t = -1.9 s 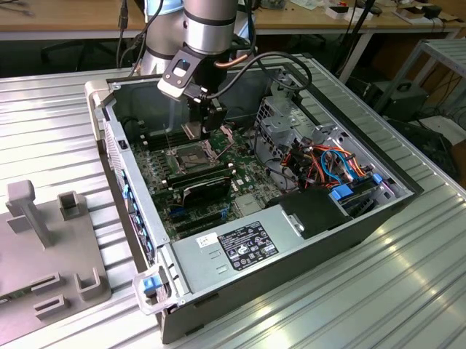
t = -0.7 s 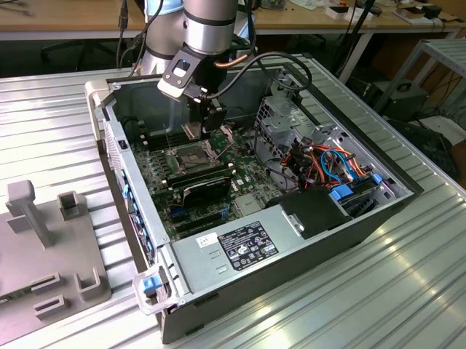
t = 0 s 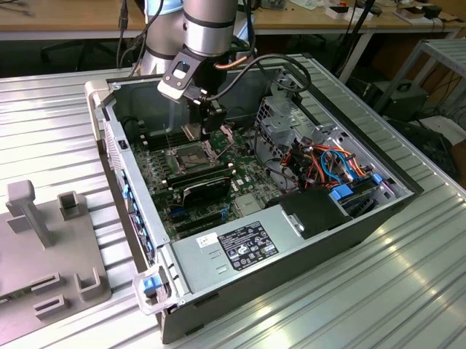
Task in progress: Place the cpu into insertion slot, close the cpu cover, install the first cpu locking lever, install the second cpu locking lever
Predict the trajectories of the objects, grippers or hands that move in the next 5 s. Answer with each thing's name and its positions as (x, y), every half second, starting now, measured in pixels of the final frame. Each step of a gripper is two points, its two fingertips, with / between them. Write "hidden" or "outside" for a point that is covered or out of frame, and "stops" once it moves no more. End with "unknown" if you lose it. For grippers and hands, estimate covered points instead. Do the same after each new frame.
square silver CPU: (195, 131) (195, 132) (194, 133) (194, 135) (194, 136) (194, 139) (194, 141) (194, 144) stops
gripper: (205, 137)/(195, 123) (204, 139)/(195, 125) (204, 139)/(195, 125) (204, 139)/(195, 125) (204, 141)/(195, 127) (203, 146)/(194, 132) (202, 150)/(194, 136) stops

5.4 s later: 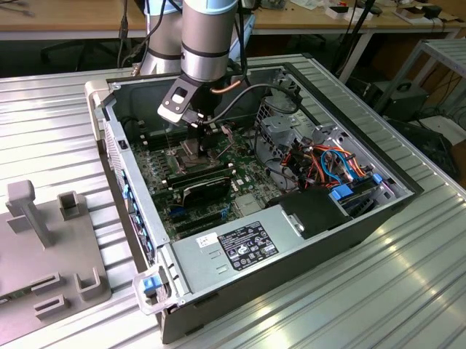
gripper: (202, 153)/(193, 139) (202, 154)/(193, 140) (200, 157)/(192, 143) (200, 159)/(191, 145) stops

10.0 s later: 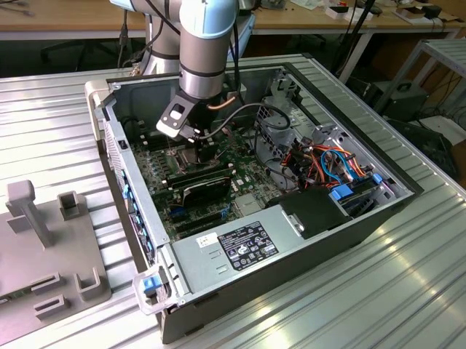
gripper: (200, 164)/(191, 149) (200, 164)/(191, 148) (200, 164)/(191, 148) (200, 164)/(191, 148) (200, 164)/(191, 147) (200, 162)/(191, 146) (201, 160)/(191, 144) (199, 156)/(192, 144) (197, 151)/(195, 148) stops

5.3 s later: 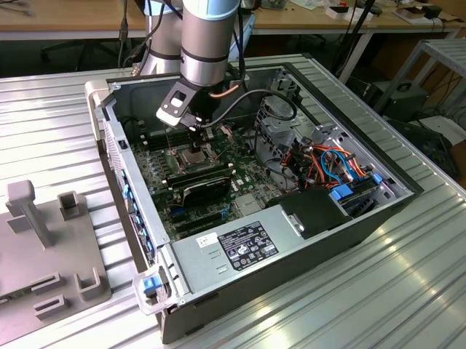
gripper: (196, 150)/(196, 149) (196, 150)/(196, 149) (196, 147)/(196, 147) (197, 144)/(196, 144) (197, 142)/(197, 142) (197, 142)/(197, 142) (197, 139)/(197, 139) (200, 139)/(200, 139) (205, 138)/(204, 137) (208, 137)/(208, 137) (208, 136)/(208, 135)

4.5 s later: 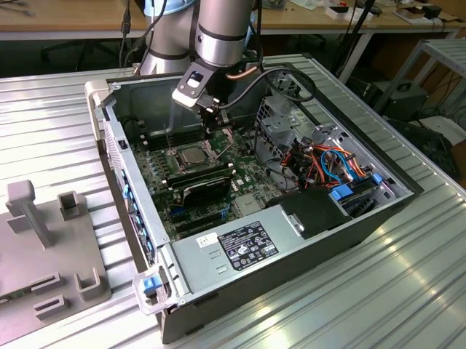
gripper: (208, 137)/(208, 137) (208, 136)/(208, 135) (211, 132)/(211, 132) (215, 131)/(215, 131) (225, 128)/(225, 128) (232, 126)/(231, 126) (237, 125)/(237, 125) (236, 129)/(236, 129) stops

